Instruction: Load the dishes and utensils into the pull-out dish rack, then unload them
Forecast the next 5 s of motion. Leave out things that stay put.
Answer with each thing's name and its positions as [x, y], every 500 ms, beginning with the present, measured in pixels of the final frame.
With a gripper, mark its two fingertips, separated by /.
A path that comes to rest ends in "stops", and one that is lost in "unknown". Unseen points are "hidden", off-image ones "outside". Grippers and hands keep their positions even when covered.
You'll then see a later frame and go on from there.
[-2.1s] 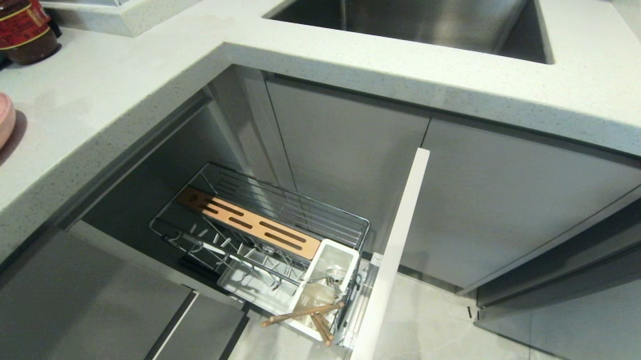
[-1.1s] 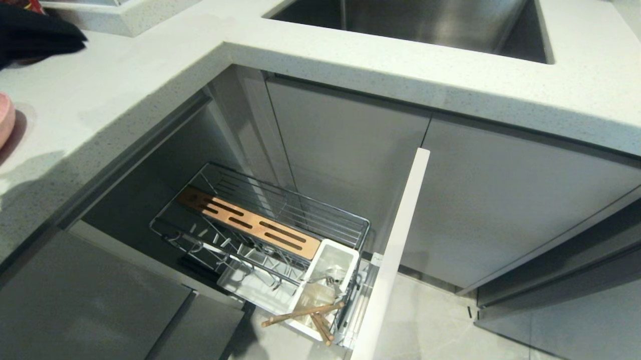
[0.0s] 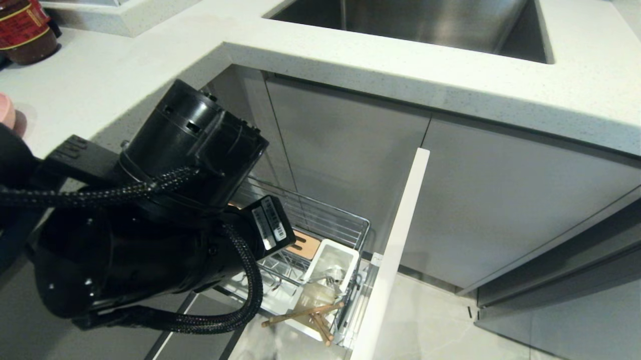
robot's left gripper: [274, 240]/[275, 239] [283, 274]/[284, 273] [302, 297]/[303, 297] [288, 303]/[314, 289] [288, 297]/[330, 270] [297, 295]/[343, 265] [301, 290]/[348, 259] [299, 292]/[347, 261] [299, 293]/[346, 262] [308, 289]/[336, 271] [322, 281]/[323, 280]

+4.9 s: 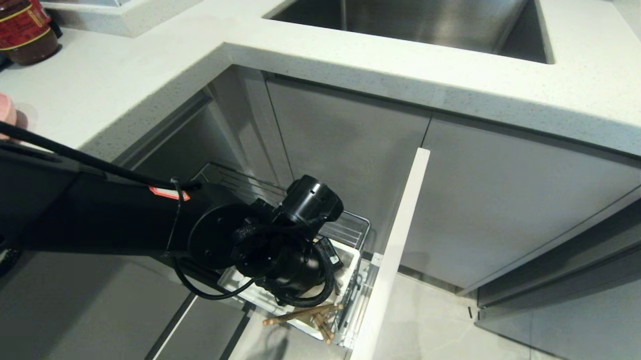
metal spoon: hidden [320, 278] [315, 274] [308, 268] [301, 262] [273, 211] [193, 126] hidden hidden hidden hidden
robot's left gripper: [321, 281]/[323, 279] [320, 278]/[322, 277] [307, 275]/[309, 274] [292, 276]/[294, 275] [280, 271]/[283, 270] [243, 226]/[246, 225] [152, 145]/[154, 143] outside outside outside outside

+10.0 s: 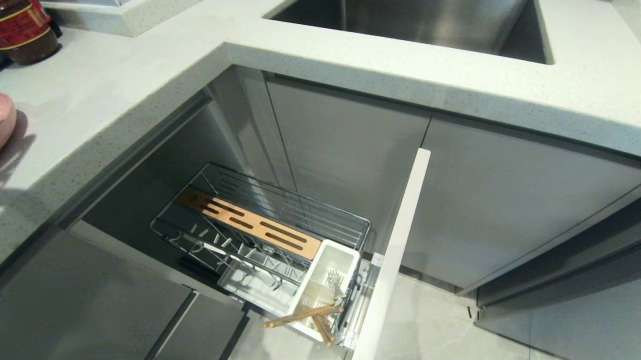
robot's left gripper: outside [106, 42]/[107, 41] [202, 200]/[203, 200] [232, 255]/[233, 255] [245, 317]/[246, 317] [231, 335]/[270, 338] [237, 330]/[294, 334] [242, 329]/[302, 330] [246, 335]/[308, 335] [246, 330]/[307, 329] [243, 339]/[304, 337]

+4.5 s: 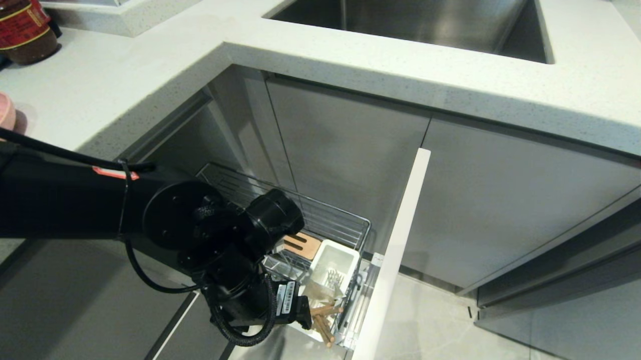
wooden chopstick: [301, 315] [301, 315] [301, 315] [301, 315] [301, 315] [298, 315] [289, 313] [274, 310] [243, 303] [168, 274] hidden
robot's left gripper: [247, 330]/[307, 329] [243, 338]/[304, 337] [254, 342]/[314, 337] [257, 338]/[316, 332] [272, 335]/[304, 332] [286, 333]/[290, 333] [278, 338]/[282, 338] [262, 335]/[266, 334] [234, 330]/[239, 330] [166, 324]/[170, 324] [2, 224]/[1, 222]

